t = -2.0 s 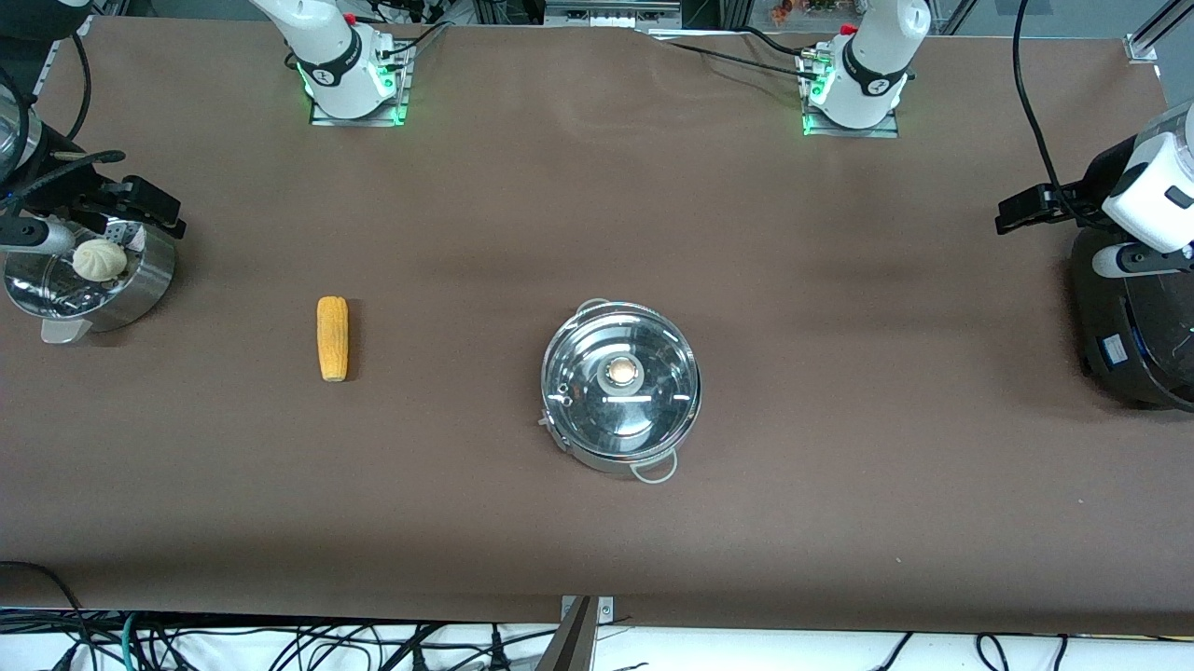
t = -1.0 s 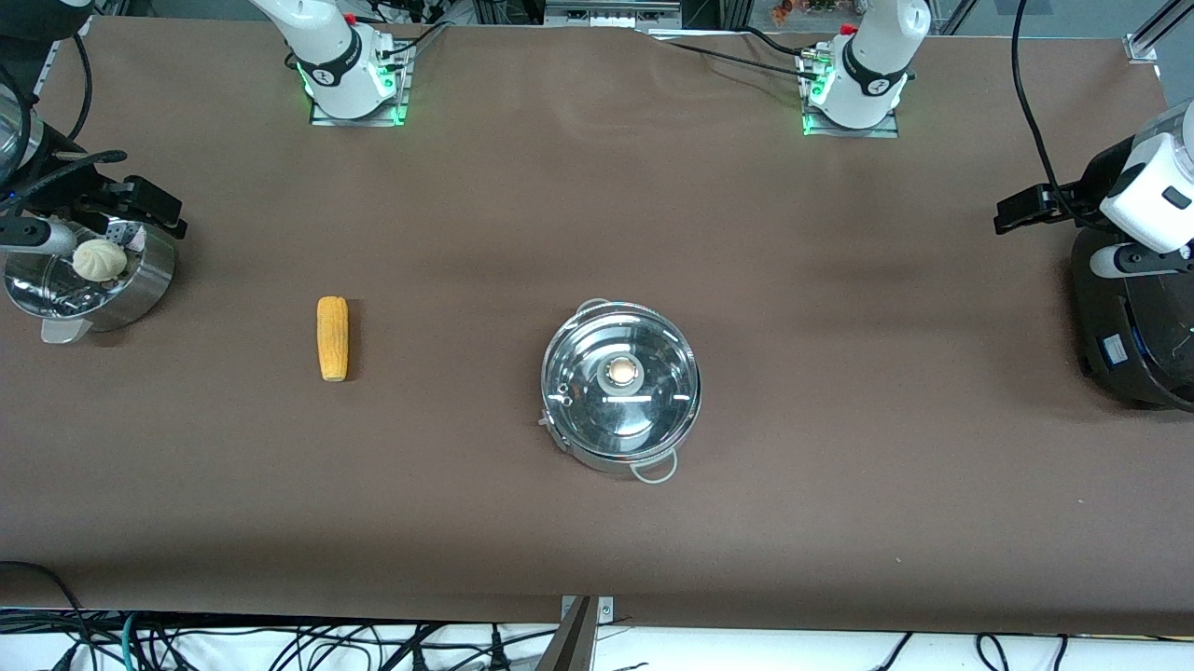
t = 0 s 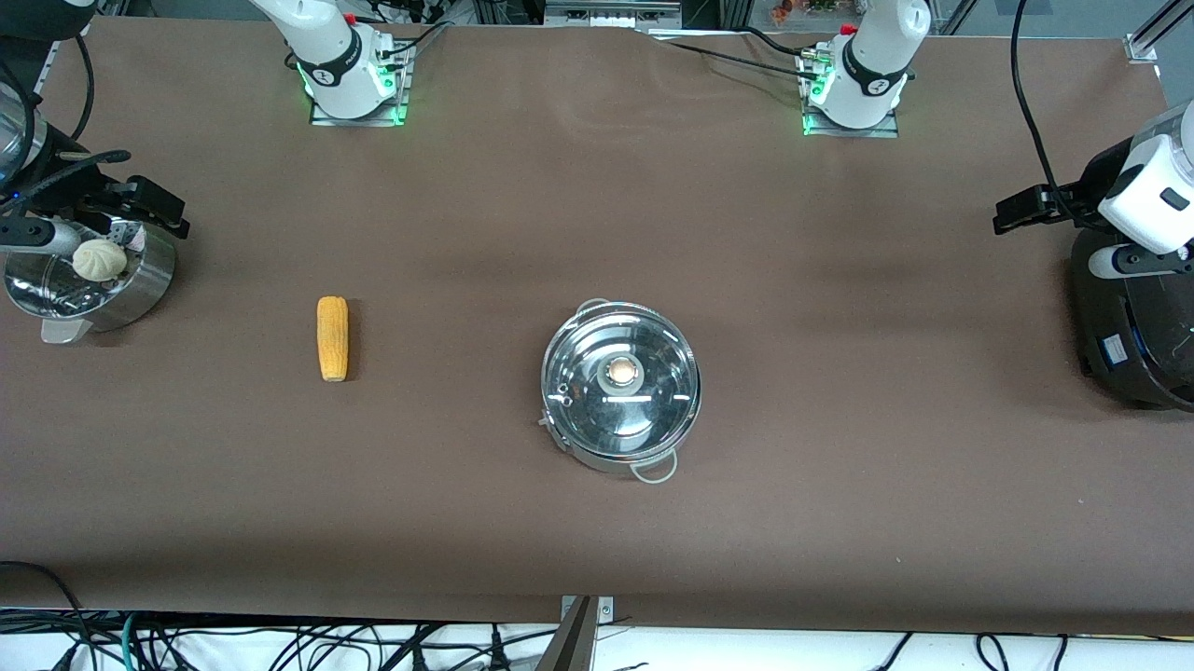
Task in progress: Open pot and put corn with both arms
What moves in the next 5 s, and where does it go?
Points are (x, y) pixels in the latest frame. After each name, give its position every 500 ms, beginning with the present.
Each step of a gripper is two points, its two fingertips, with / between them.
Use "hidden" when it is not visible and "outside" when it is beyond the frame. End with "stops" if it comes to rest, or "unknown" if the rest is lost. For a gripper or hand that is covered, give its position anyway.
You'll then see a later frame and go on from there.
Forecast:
yellow corn cob: (332, 337) (332, 337) (332, 337) (332, 337) (332, 337) (333, 337) (337, 337) (338, 335) (315, 324) (292, 313) (274, 300)
robot's left gripper: (998, 226)/(1072, 219) (998, 226)/(1072, 219) (995, 226)/(1069, 219) (867, 263)/(932, 250) (692, 326)/(747, 301) (596, 350)/(644, 321) (594, 376)/(638, 346) (597, 379)/(637, 352) (601, 382)/(635, 359) (607, 383)/(632, 367) (620, 381)/(645, 364)
robot's right gripper: (112, 228)/(183, 232) (114, 230)/(184, 234) (123, 235)/(192, 239) (201, 283)/(261, 285) (264, 318)/(317, 320) (295, 338)/(343, 340) (320, 339)/(364, 339) (334, 340)/(355, 340) (318, 343)/(335, 343) (289, 334)/(309, 334) (264, 301)/(286, 301)

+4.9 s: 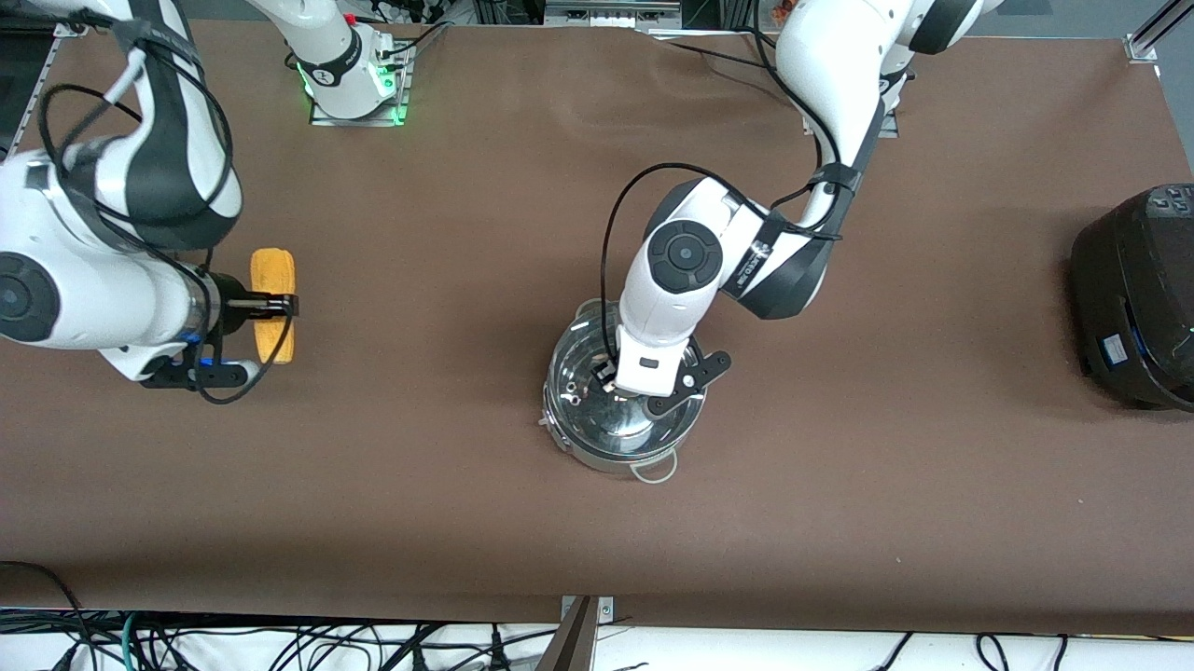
yellow corn cob: (272, 304) (281, 281) (430, 281) (570, 316) (600, 344) (621, 372) (623, 400) (640, 408) stops
glass pot lid with knob: (627, 380) (713, 373) (854, 331) (897, 319) (892, 326) (885, 335) stops
robot's left gripper: (614, 381)/(639, 365) (700, 374)/(730, 360) (843, 330)/(875, 324) (898, 318)/(926, 315) (882, 323)/(908, 321) (882, 329)/(923, 326) (935, 287)/(992, 283) (1006, 218)/(1075, 215) (1003, 222)/(1072, 219) (1011, 223)/(1082, 218) (1012, 223)/(1083, 218)
robot's right gripper: (270, 307)/(291, 307) (278, 283)/(299, 282) (421, 280)/(442, 283) (572, 316)/(589, 321) (617, 365)/(632, 370) (620, 377)/(635, 381) (597, 382)/(639, 387) (550, 367)/(605, 374) (373, 347)/(437, 357) (202, 283)/(271, 284) (186, 259)/(250, 262)

